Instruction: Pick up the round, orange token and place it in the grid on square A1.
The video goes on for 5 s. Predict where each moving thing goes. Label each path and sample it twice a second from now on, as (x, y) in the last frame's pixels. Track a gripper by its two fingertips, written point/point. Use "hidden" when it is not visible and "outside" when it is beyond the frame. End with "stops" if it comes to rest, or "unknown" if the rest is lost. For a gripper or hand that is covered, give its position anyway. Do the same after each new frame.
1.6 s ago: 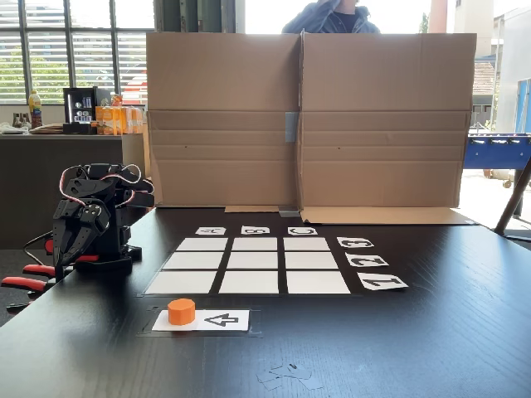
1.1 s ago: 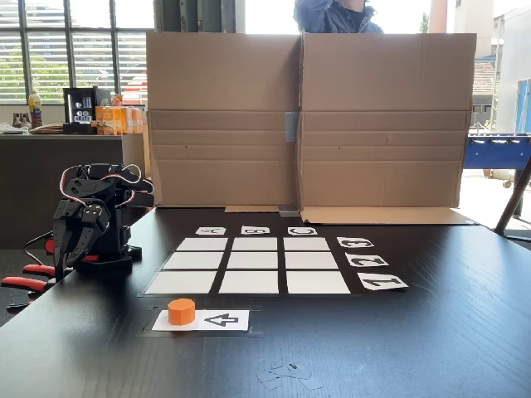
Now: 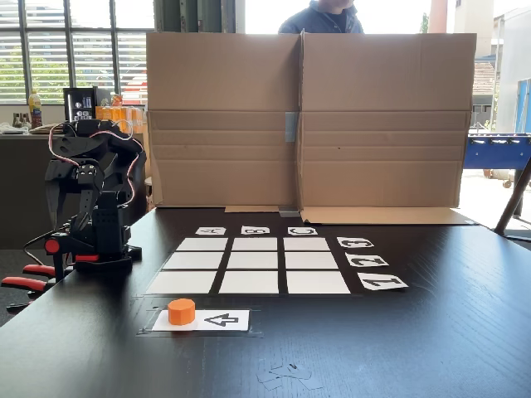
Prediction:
round orange token: (182, 312) (182, 312) (182, 312) (182, 312) (182, 312) (182, 312) (182, 312) (183, 312) (178, 288) (171, 248) (164, 209)
black robot gripper: (55, 226)/(85, 225) (79, 235)/(112, 232) (103, 244)/(138, 239) (126, 259)/(166, 251) (149, 283)/(196, 270) (164, 305)/(212, 289) (167, 318)/(215, 299) (168, 322)/(212, 308) (165, 299)/(202, 289) (158, 259)/(192, 252) (151, 219)/(182, 214)

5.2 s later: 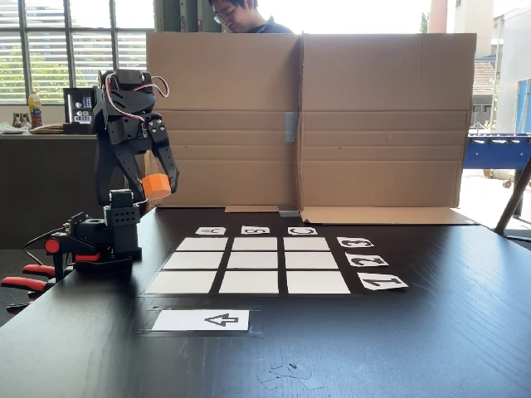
round orange token: (156, 187) (141, 177) (143, 209) (147, 237) (156, 252) (166, 264) (176, 271) (179, 273) stops
black robot gripper: (144, 198)/(173, 193) (130, 187)/(157, 182) (132, 218)/(157, 213) (136, 244)/(160, 240) (144, 259)/(168, 255) (154, 272)/(178, 266) (165, 281)/(187, 273) (169, 282)/(190, 274) (169, 283)/(195, 274) (164, 278)/(202, 264) (142, 234)/(188, 222)

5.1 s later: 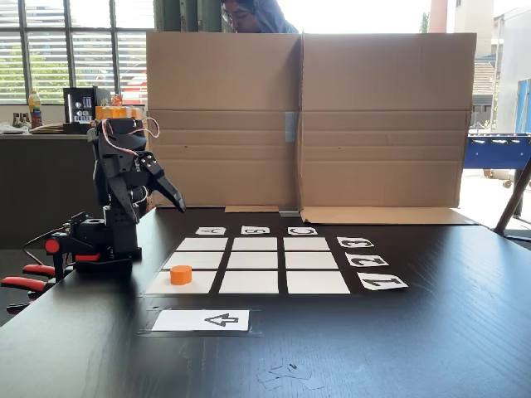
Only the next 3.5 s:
black robot gripper: (137, 224)/(184, 212) (87, 151)/(139, 145) (60, 165)/(98, 162) (56, 220)/(77, 220) (55, 254)/(63, 253) (55, 265)/(60, 264) stops

